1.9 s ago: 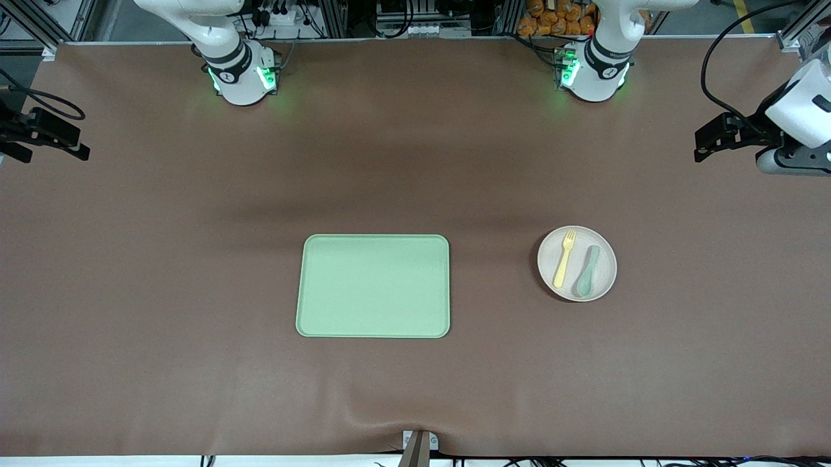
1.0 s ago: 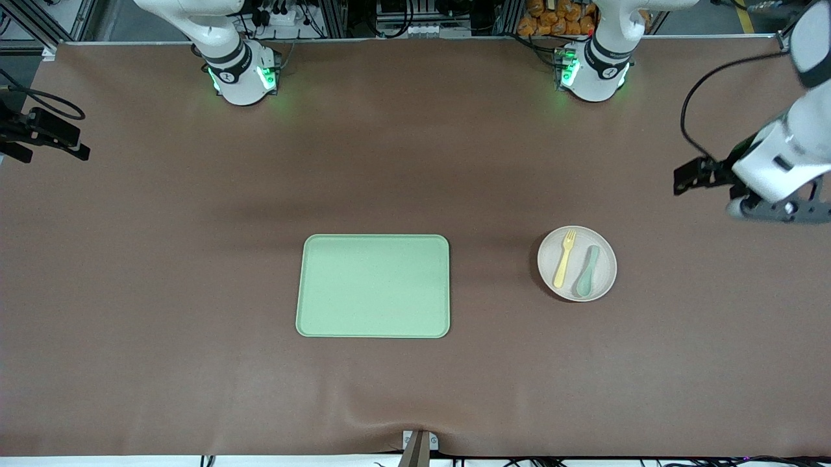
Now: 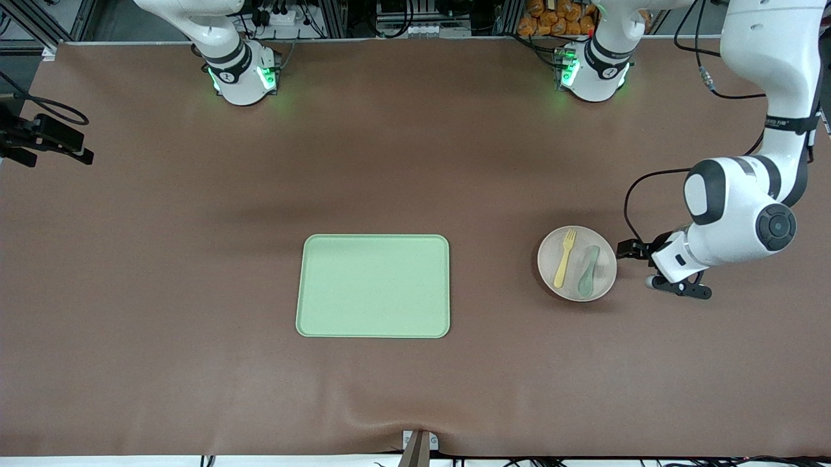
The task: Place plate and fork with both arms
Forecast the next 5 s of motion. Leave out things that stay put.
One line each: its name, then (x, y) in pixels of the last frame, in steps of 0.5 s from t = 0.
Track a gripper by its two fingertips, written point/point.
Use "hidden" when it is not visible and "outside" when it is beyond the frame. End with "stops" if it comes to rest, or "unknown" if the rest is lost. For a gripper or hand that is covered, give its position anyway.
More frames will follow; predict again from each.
round beige plate: (576, 263) (576, 263) (576, 263) (574, 265) (571, 267) (564, 271) (533, 277) (473, 283) (430, 287) (405, 288) (397, 286)
yellow fork: (565, 258) (565, 258) (565, 258) (563, 261) (561, 264) (556, 267) (525, 273) (466, 281) (423, 285) (399, 286) (391, 285)
pale green spoon: (588, 271) (588, 271) (588, 271) (586, 273) (583, 276) (577, 280) (546, 286) (488, 289) (446, 291) (421, 291) (412, 290)
robot's left gripper: (618, 255)/(649, 262) (608, 257)/(627, 263) (605, 264)/(618, 267) (608, 270)/(616, 273) (611, 274)/(612, 274) (600, 279)/(601, 279) (571, 287)/(572, 287) (509, 285)/(510, 285) (465, 285)/(466, 285) (438, 280)/(440, 280) (433, 284)/(435, 284)
robot's right gripper: (37, 162)/(90, 159) (37, 162)/(90, 159) (37, 162)/(90, 159) (37, 162)/(89, 159) (37, 162)/(89, 159) (37, 162)/(89, 159) (37, 162)/(89, 159) (38, 164)/(90, 162) (39, 177)/(90, 176) (31, 183)/(81, 183) (48, 193)/(96, 193)

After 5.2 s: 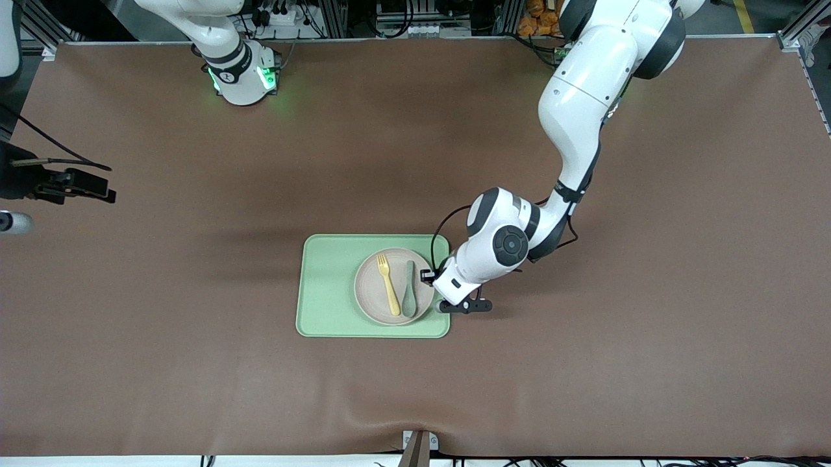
robot's left gripper: (430, 282)/(431, 282) (422, 286)/(445, 286) (497, 279)/(538, 278) (619, 253)/(665, 248) (667, 217)/(715, 210) (686, 212)/(737, 203) (694, 197)/(746, 189) (690, 182)/(741, 175) (697, 178)/(748, 170) (692, 174)/(744, 170) (691, 172)/(744, 168)
robot's right gripper: (65, 199)/(112, 198) (134, 231)/(178, 226) (211, 260)/(254, 257) (298, 298)/(337, 292) (349, 299)/(378, 291) (371, 286)/(394, 279) (370, 282)/(389, 275) (375, 283)/(391, 278) (377, 284)/(390, 280) (378, 283)/(391, 279) (383, 281)/(388, 280)

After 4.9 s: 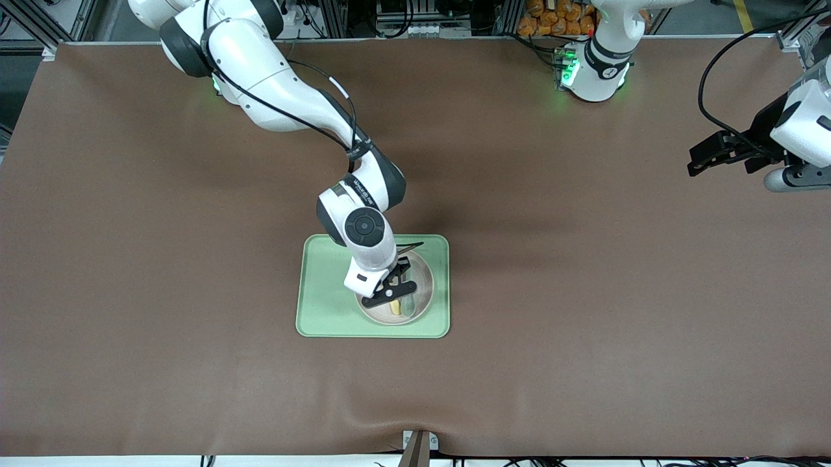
yellow fork: (388, 284) (389, 286) (361, 293) (350, 293) (340, 292) (332, 292) stops
robot's left gripper: (691, 172)/(744, 169) (693, 171)/(746, 168) (691, 170)/(743, 168) (683, 171)/(736, 169) (670, 171)/(722, 171) (670, 171)/(723, 171) (671, 169)/(724, 168) (675, 159)/(728, 157) stops
robot's right gripper: (383, 281)/(388, 279) (383, 282)/(389, 280) (350, 289)/(356, 288) (320, 298)/(326, 298) (328, 288)/(334, 288) (309, 288)/(330, 291) (268, 283)/(306, 290) (215, 270)/(256, 280) (145, 244)/(189, 254) (83, 214)/(133, 219) (63, 190)/(115, 195)

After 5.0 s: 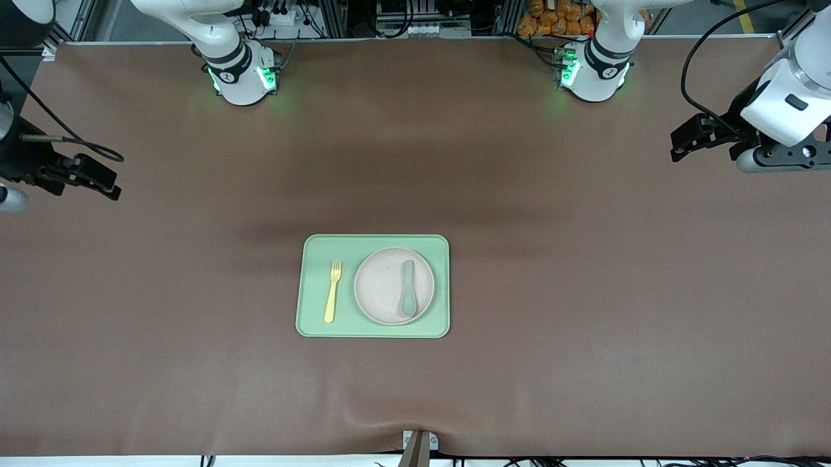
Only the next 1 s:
robot's right gripper: (63, 190)/(115, 195) (46, 169)/(99, 172) (19, 163)/(74, 167)

